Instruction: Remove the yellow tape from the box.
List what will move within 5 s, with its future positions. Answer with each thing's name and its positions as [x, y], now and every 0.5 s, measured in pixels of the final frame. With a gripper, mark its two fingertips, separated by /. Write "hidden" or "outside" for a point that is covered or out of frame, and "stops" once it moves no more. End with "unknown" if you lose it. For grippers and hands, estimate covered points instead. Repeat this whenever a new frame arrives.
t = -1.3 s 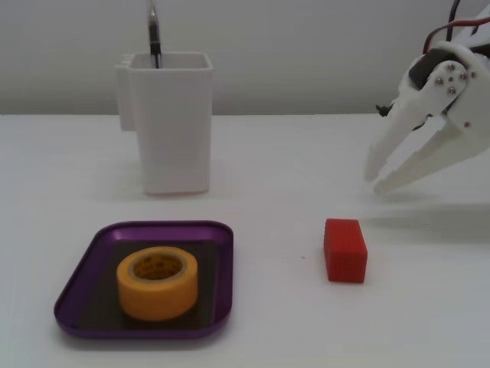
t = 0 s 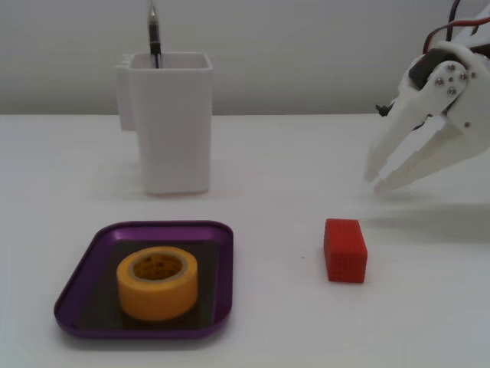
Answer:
yellow tape roll: [157, 283] [157, 283] [157, 283] [162, 282] [168, 281] [183, 266] [106, 134] [152, 46] [229, 107] [305, 168] [331, 203]
shallow purple tray: [151, 278] [151, 278] [151, 278] [156, 278] [162, 277] [149, 278] [145, 280] stops
white robot gripper: [368, 179]/[377, 191] [354, 109]/[366, 123] [240, 161]/[292, 166] [193, 223]/[255, 219] [168, 278]/[230, 266] [196, 266]/[220, 266] [121, 141]/[151, 153] [159, 51]/[191, 67] [235, 111]/[263, 125] [311, 171]/[335, 183] [328, 202]/[363, 213]

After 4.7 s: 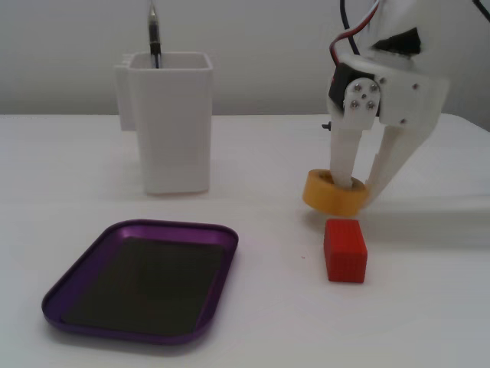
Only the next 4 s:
yellow tape roll: [335, 192] [328, 209] stops
white robot gripper: [341, 195]/[364, 206] [318, 207]/[362, 218] [299, 83]/[354, 110] [333, 139]/[384, 165] [369, 187]/[408, 210] [400, 202]/[410, 212] stops

